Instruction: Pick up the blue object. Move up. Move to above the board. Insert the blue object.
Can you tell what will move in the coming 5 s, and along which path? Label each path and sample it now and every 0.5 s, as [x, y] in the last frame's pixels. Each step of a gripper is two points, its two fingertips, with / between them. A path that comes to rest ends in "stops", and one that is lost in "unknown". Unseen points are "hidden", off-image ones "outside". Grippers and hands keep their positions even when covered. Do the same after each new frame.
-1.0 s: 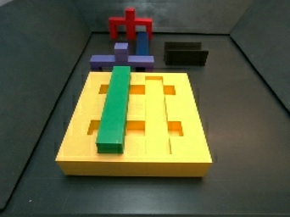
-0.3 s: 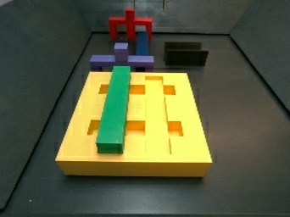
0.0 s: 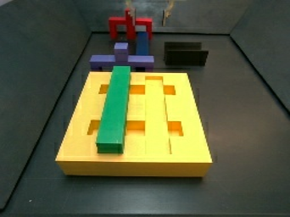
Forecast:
long blue bar: [142, 51] [142, 51] [142, 51] [140, 51] [137, 50] [137, 50] [137, 44] [137, 37] hidden hidden hidden
robot gripper: [134, 25]/[163, 26] [127, 44]/[155, 44] [125, 49]/[152, 50] [126, 49]/[150, 50] [129, 48]/[145, 49] [130, 49]/[144, 50] [130, 42]/[145, 43] [130, 34]/[145, 35] outside outside outside

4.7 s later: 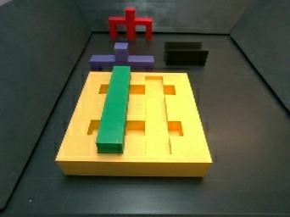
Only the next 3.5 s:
long blue bar: hidden hidden hidden hidden [172, 40] [171, 82] [160, 102] [159, 107]
robot gripper: outside outside outside outside [155, 37]/[186, 38] [156, 78]/[184, 79] [147, 98]/[171, 99] [147, 106]/[169, 107]

